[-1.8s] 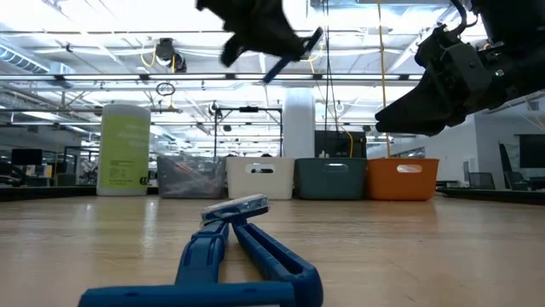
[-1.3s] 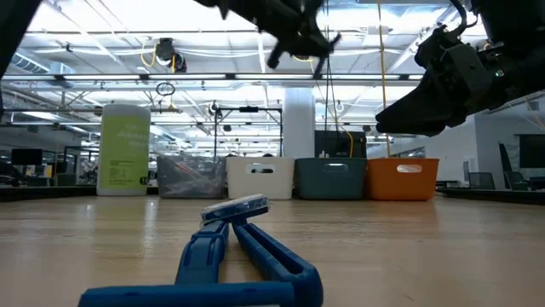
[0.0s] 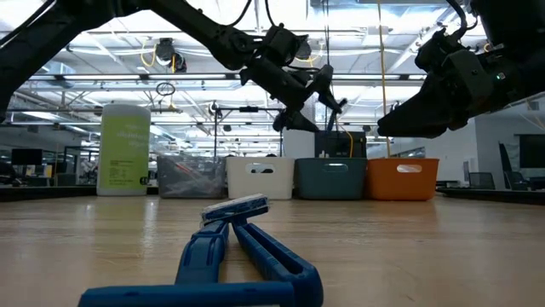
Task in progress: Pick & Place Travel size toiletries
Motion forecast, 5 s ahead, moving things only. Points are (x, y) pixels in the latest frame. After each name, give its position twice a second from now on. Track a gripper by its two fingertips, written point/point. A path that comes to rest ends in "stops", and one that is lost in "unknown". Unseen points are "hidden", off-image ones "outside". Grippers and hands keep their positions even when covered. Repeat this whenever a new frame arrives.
blue razor with clear cap: (264, 248) (264, 248) (264, 248) (264, 248) (264, 248) (264, 248) (264, 248) (256, 233) (231, 210) (194, 205) (162, 206)
robot's left gripper: (320, 129)/(340, 112) (310, 136)/(331, 125) (316, 136)/(335, 130) (329, 123)/(347, 116) (295, 100)/(311, 80) (225, 121)/(202, 68) (237, 177)/(193, 102) (228, 215)/(242, 206) (222, 214)/(252, 212) (168, 192)/(180, 202) (170, 152)/(183, 158)

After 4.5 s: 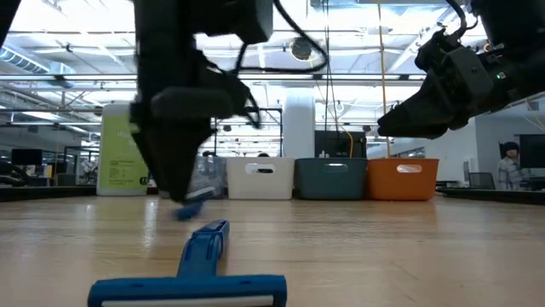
blue razor with clear cap: (194, 205) (162, 206) (158, 206) (152, 206) (152, 206) (159, 197) (170, 182) (257, 123) (326, 77) hidden hidden
robot's left gripper: (168, 192)/(180, 202) (170, 152)/(183, 158) (134, 196)/(137, 210) (151, 158)/(157, 163) (144, 206)/(148, 212) (146, 229)/(149, 232) (189, 189)/(189, 189) (308, 56)/(309, 55) (330, 92)/(331, 91) (322, 119)/(328, 114) (322, 113)/(337, 94)
robot's right gripper: (380, 123)/(380, 131) (381, 125)/(380, 133) (381, 127)/(381, 134) (382, 129)/(382, 136) (382, 129)/(382, 136) (382, 129)/(382, 136) (382, 129)/(382, 136) (382, 129)/(382, 136) (382, 129)/(382, 136) (384, 134)/(383, 139) (384, 134)/(383, 139)

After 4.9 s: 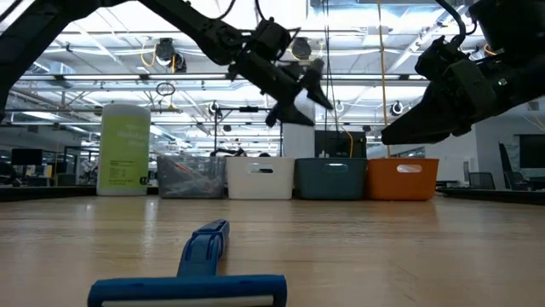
blue razor with white strip: (195, 268) (195, 268) (195, 268) (195, 268) (195, 268) (215, 269) (285, 230) (290, 182) (282, 137) (223, 116) (179, 136)
robot's left gripper: (316, 124)/(333, 109) (323, 48)/(315, 11) (263, 35)/outside (267, 158)/(193, 174) (249, 199)/(185, 213) (260, 236)/(210, 256) (263, 238)/(251, 243) (270, 232)/(272, 232) (293, 145)/(293, 144) (224, 123)/(224, 123) (182, 135)/(183, 134)

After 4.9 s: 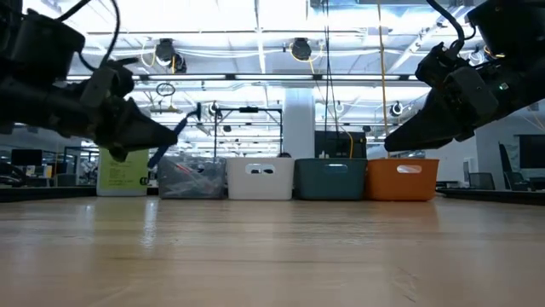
blue razor with white strip: (176, 135) (192, 139) (285, 96) (320, 117) hidden hidden hidden hidden hidden hidden hidden
robot's left gripper: (181, 139)/(181, 139) (196, 142)/(196, 141) (285, 100)/(286, 99) (326, 113)/(327, 113) (315, 134)/(328, 127) (287, 80)/(301, 55) (187, 15)/outside (116, 27)/outside (115, 51)/(72, 19) (118, 70)/(77, 37) (118, 70)/(77, 37)
robot's right gripper: (387, 141)/(387, 146) (387, 143)/(387, 148) (386, 144)/(386, 148) (386, 143)/(386, 148) (386, 144)/(386, 148) (386, 134)/(385, 142) outside/(418, 18) outside/(429, 23) (461, 20)/(436, 41) (465, 54)/(438, 71) (465, 55)/(438, 74)

